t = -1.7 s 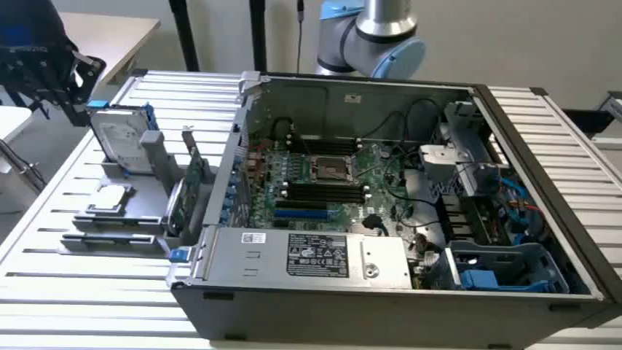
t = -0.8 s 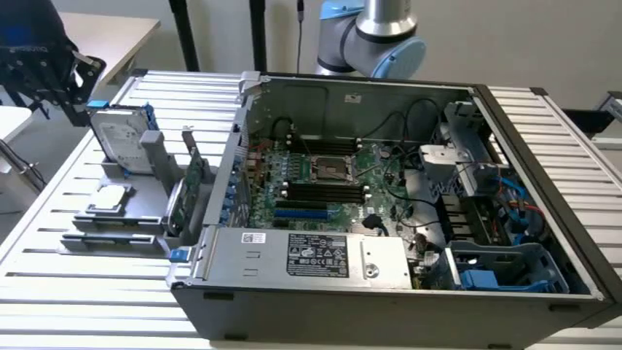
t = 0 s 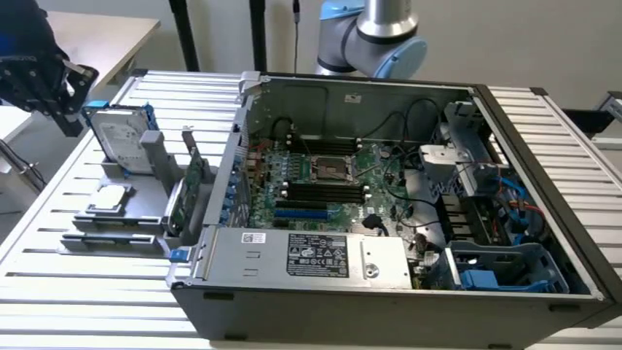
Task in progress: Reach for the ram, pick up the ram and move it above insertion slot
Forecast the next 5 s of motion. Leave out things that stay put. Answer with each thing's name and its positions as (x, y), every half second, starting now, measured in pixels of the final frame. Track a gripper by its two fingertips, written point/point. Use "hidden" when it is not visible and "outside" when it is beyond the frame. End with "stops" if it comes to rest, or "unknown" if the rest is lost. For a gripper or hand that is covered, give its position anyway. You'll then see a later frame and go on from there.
gripper: (76, 133)/(76, 133) (68, 144)/(68, 144) (60, 155)/(59, 155) (59, 162)/(59, 162) stops

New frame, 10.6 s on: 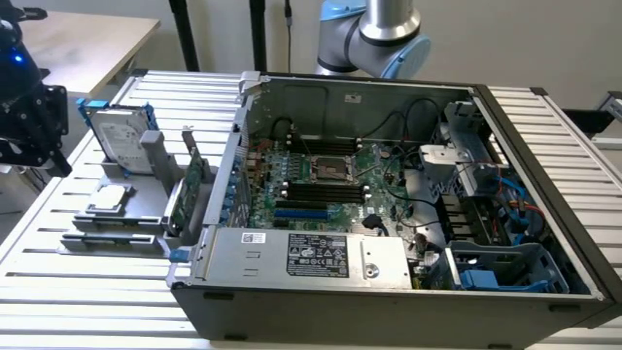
gripper: (63, 175)/(63, 176) (64, 175)/(64, 175) (64, 175)/(64, 175) (69, 169)/(61, 181) (74, 166)/(60, 189) (80, 171)/(66, 193) (83, 176)/(70, 198) (87, 181)/(74, 203) (92, 186)/(79, 208) (96, 190)/(84, 213) (100, 195)/(88, 217)

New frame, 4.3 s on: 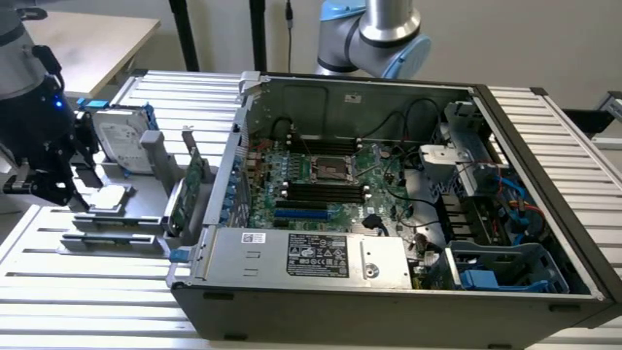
gripper: (94, 188)/(82, 211) (98, 193)/(86, 215) (101, 198)/(90, 220) (104, 202)/(92, 225) (106, 206)/(95, 229) (108, 211)/(97, 233) (110, 216)/(99, 238) (111, 220)/(101, 243) (114, 225)/(104, 248) (116, 228)/(107, 250) (118, 227)/(109, 250)

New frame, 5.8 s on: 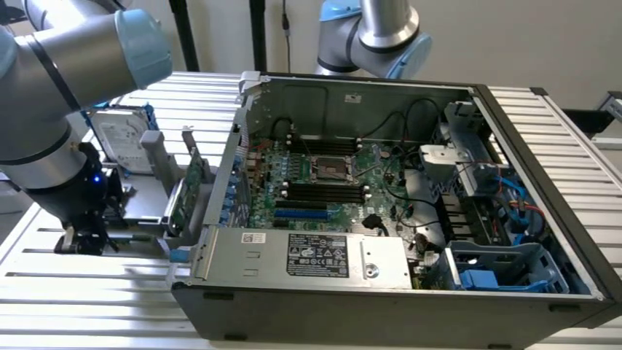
green RAM stick: (109, 239) (109, 239) (109, 239) (109, 239) (109, 239) (111, 238) (111, 238) (111, 237) (110, 236) (108, 234) (102, 229)
gripper: (120, 231)/(112, 254) (121, 233)/(114, 251) (119, 236)/(114, 250) (119, 236)/(114, 249) (118, 238)/(115, 247) (118, 241)/(117, 244) (119, 241)/(118, 244) (118, 241)/(118, 243) (118, 240)/(117, 242) (117, 237)/(116, 240) (113, 232)/(112, 234)

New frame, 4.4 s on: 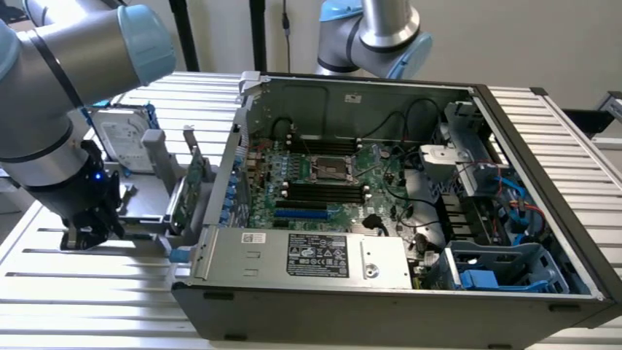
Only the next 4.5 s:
green RAM stick: (109, 235) (103, 230) (98, 222) (92, 214) (100, 206) (107, 198) (114, 190) (122, 180) (132, 169) (142, 158)
gripper: (117, 238)/(116, 240) (114, 233)/(113, 235) (109, 225)/(108, 228) (105, 217)/(104, 219) (103, 211)/(101, 213) (112, 203)/(111, 206) (124, 195)/(123, 197) (134, 184)/(133, 186) (144, 172)/(143, 174) (154, 159)/(153, 161)

